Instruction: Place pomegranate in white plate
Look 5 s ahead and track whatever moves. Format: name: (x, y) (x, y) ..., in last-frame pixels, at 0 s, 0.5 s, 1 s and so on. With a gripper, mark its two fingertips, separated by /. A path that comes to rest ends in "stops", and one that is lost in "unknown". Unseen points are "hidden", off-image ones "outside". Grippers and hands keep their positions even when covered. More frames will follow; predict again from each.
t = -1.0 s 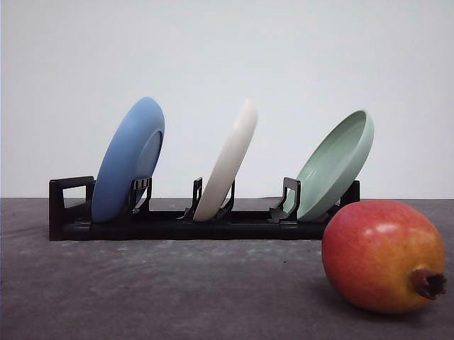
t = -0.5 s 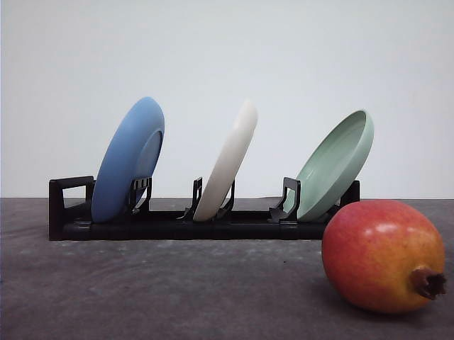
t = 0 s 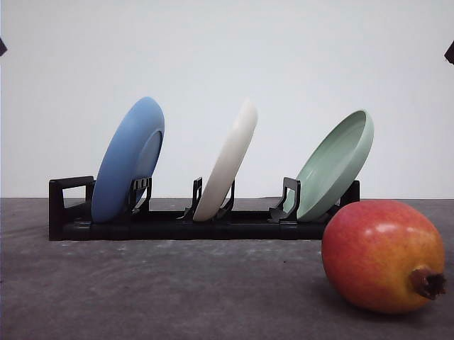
white plate: (226, 161) (226, 161) (226, 161) (226, 161) (226, 161) (225, 160) (223, 154) (214, 73) (171, 61) (132, 111) (129, 192)
left gripper: (0, 65)/(6, 50) (71, 66)/(90, 51) (143, 66)/(174, 52) (196, 108)/(232, 102) (229, 141)/(264, 140) (238, 142)/(253, 143) (234, 126)/(249, 127) outside (145, 0)/(163, 2) (133, 65)/(150, 75) (125, 186)/(134, 206)
right gripper: (447, 59)/(453, 74) (438, 54)/(453, 74) (430, 49)/(453, 74) stops

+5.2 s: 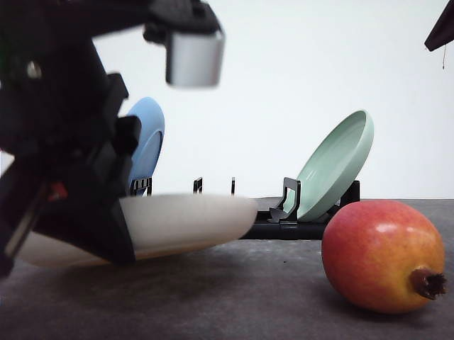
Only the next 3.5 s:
white plate: (133, 229) (132, 275) stops
left gripper: (126, 237)/(129, 261) (135, 249)/(118, 330) (104, 171)/(135, 173) (29, 106)/(59, 91) (0, 84)/(8, 68) (0, 79)/(1, 64) stops
right gripper: (428, 49)/(453, 74) (428, 49)/(453, 74) (428, 50)/(453, 75) (431, 52)/(453, 79) (424, 71)/(453, 98) (386, 129)/(448, 158) (339, 208)/(442, 228) (327, 254)/(445, 256)

